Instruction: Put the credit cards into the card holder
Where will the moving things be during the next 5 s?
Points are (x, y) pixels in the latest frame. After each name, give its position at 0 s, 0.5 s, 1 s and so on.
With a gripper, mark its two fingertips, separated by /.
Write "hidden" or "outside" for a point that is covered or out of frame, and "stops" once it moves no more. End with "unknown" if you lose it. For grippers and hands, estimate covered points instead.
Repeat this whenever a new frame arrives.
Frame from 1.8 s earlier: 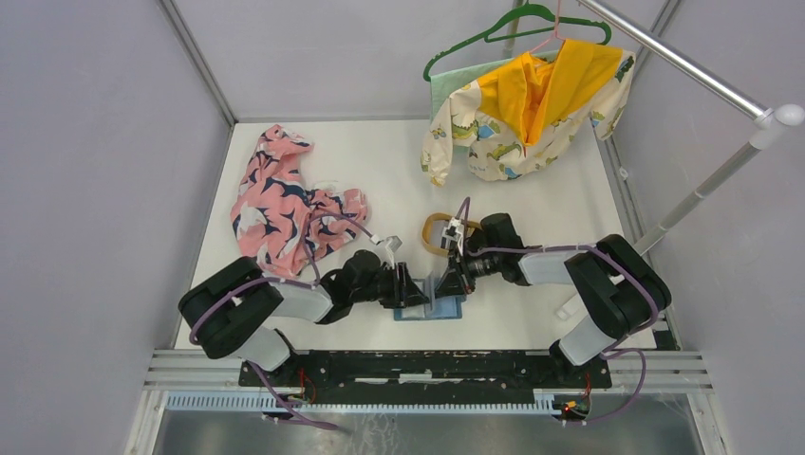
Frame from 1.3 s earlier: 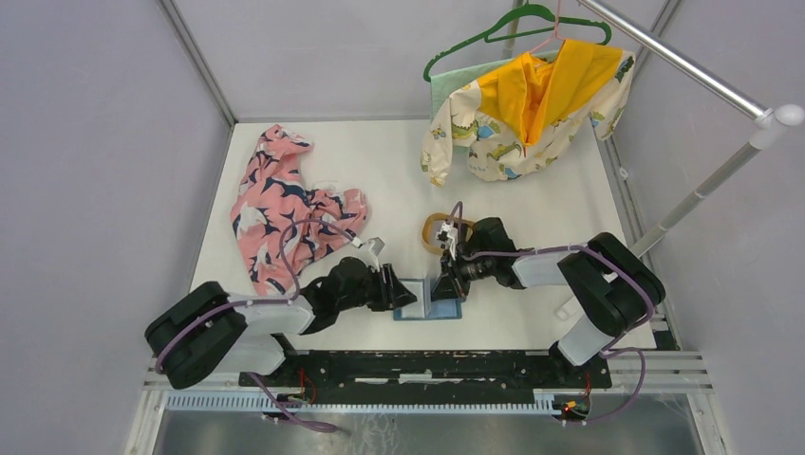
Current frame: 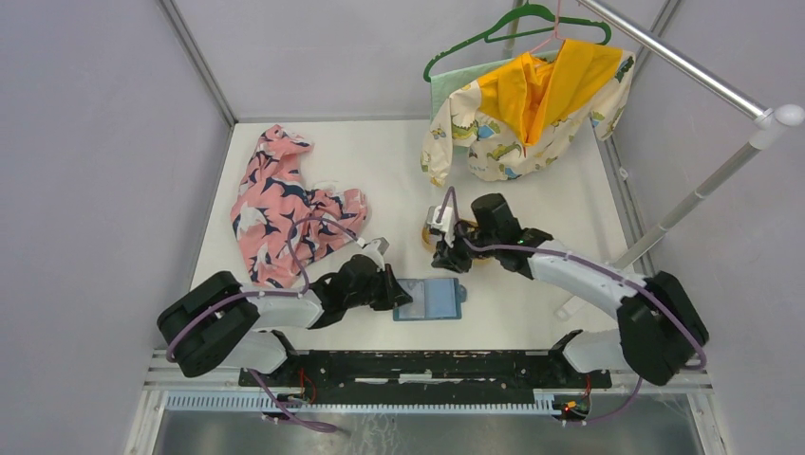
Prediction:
robot's left gripper: (410, 298)/(410, 298) (405, 280)/(409, 281) (381, 253)/(407, 255) (364, 227)/(396, 235) (346, 228)/(378, 237) stops
robot's right gripper: (433, 263)/(434, 256) (446, 236)/(459, 211) (442, 232)/(459, 225) (438, 228)/(457, 231) (434, 227)/(453, 233) (432, 230)/(444, 235) (429, 228)/(440, 232) (428, 233)/(437, 237) (427, 228)/(437, 233) (431, 229)/(439, 234) (438, 226)/(444, 230)

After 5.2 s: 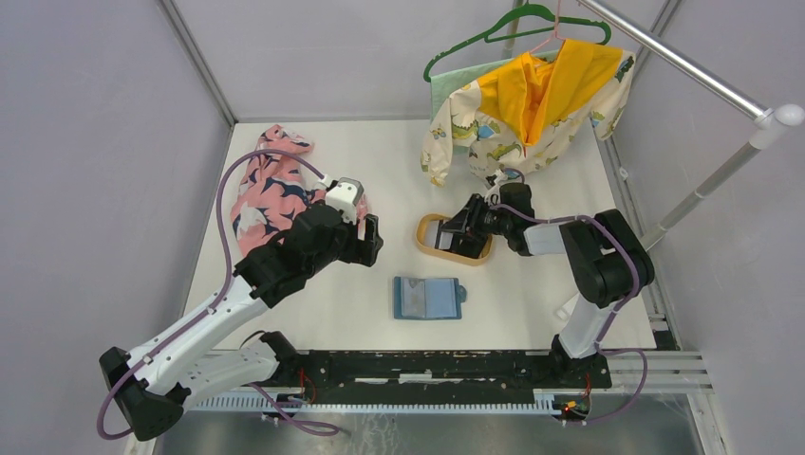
silver credit card: (445, 235) (449, 234) (453, 233) (472, 223) (458, 246) (445, 261) (443, 264) (438, 277) (436, 287) stops
robot's left gripper: (350, 231)/(380, 240) (350, 231)/(380, 240) (350, 230)/(380, 241) (360, 228)/(390, 240) (393, 260)/(413, 270) (422, 272)/(438, 285) (440, 273)/(445, 278) (434, 287)/(434, 287) (432, 299)/(432, 299) stops
robot's right gripper: (442, 227)/(448, 231) (452, 228)/(452, 229) (462, 225)/(462, 225) (480, 217)/(480, 217) (464, 241)/(464, 241) (451, 258)/(451, 258) (450, 262)/(450, 262) (450, 267)/(447, 239) (452, 294)/(446, 269) (449, 293)/(445, 279) (447, 287)/(447, 286)

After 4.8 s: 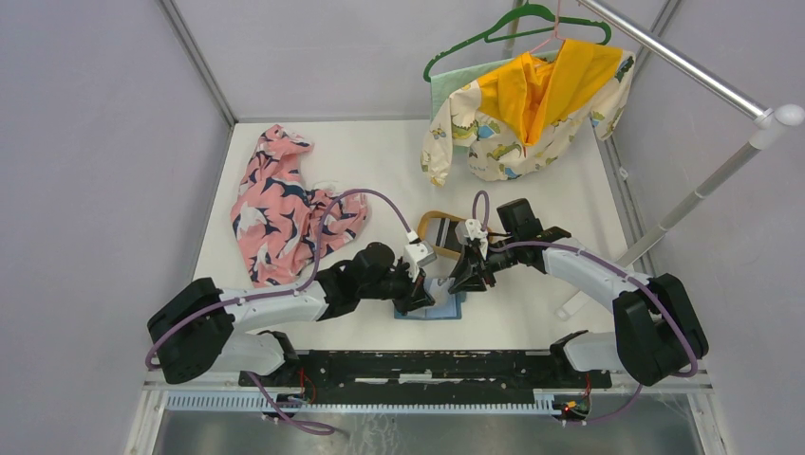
robot's left gripper: (434, 301)/(434, 301) (419, 284)/(430, 297) (409, 292)/(414, 296) (412, 302)/(412, 302) (410, 302)/(410, 302) (411, 302)/(411, 302) (408, 302)/(408, 302) (405, 303)/(405, 303) stops

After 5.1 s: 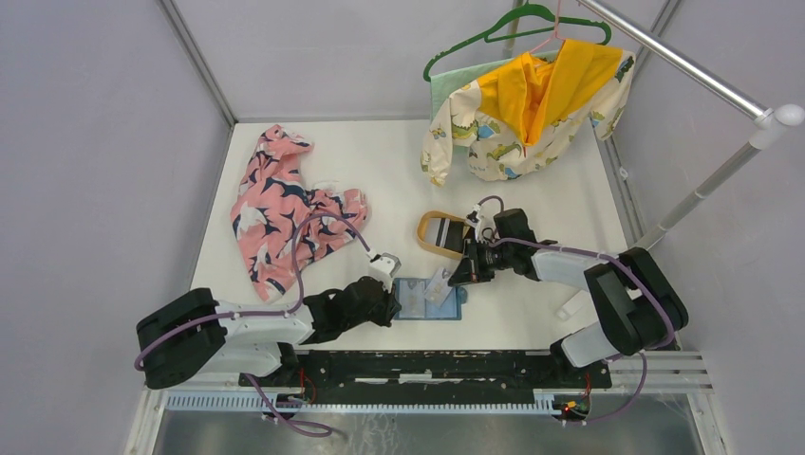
silver credit card: (439, 285) (437, 292) (433, 297) (429, 299) (425, 296) (424, 295) (424, 295) hidden hidden hidden hidden
robot's left gripper: (400, 305)/(400, 305) (400, 304)/(400, 304) (400, 300)/(400, 300) (403, 297)/(403, 297) (408, 294)/(408, 294) (408, 294)/(408, 294) (426, 294)/(426, 295) (453, 302)/(453, 302) (446, 298)/(449, 299) (443, 295)/(448, 298) (445, 303)/(448, 304)

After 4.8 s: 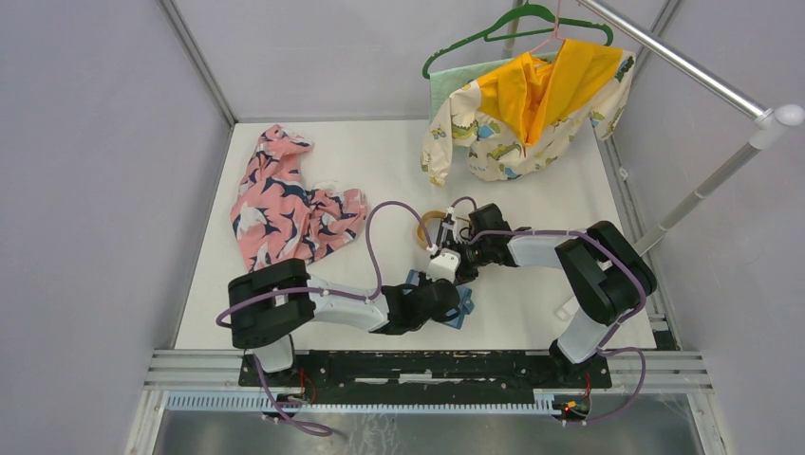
blue card holder: (436, 299) (436, 298) (435, 297) (434, 295) (435, 295) (438, 293) (438, 293) (438, 290) (434, 288) (430, 285) (425, 283)
robot's left gripper: (444, 296)/(447, 297) (432, 300)/(438, 303) (382, 285)/(390, 287) (392, 291)/(397, 292) (401, 289)/(405, 289) (404, 285)/(406, 285) (405, 285)/(407, 285) (405, 285)/(407, 285) (408, 289)/(409, 289) (405, 289)/(406, 289) (401, 288)/(401, 288)
robot's right gripper: (434, 287)/(439, 286) (436, 285)/(439, 284) (436, 283)/(438, 283) (435, 284)/(437, 283) (434, 284)/(436, 283) (436, 282)/(439, 281) (435, 281)/(439, 280) (435, 280)/(439, 278) (437, 276)/(441, 274) (428, 272)/(431, 269) (416, 273)/(419, 269)

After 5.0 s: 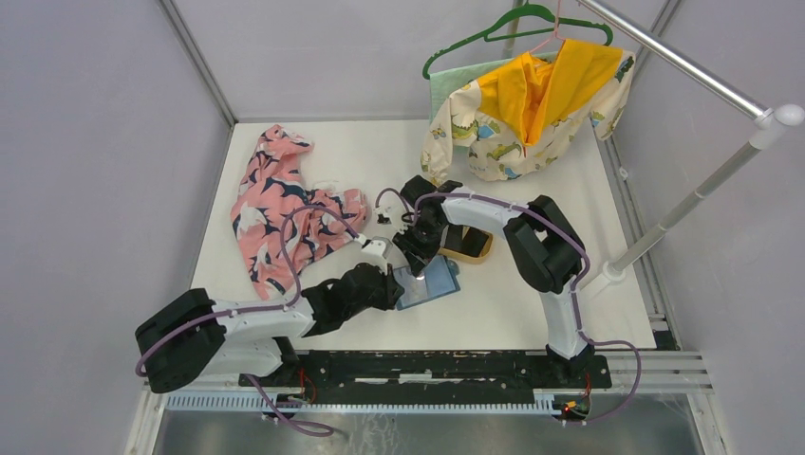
robot's right gripper: (415, 274)/(419, 269) (415, 276)/(418, 269) (416, 274)/(420, 267) (418, 271)/(422, 267) (421, 269)/(421, 268) (420, 270)/(421, 269) (421, 269)/(421, 269) (419, 272)/(421, 268) (422, 267)/(426, 260) (427, 260)/(427, 257) (437, 284)/(437, 284)

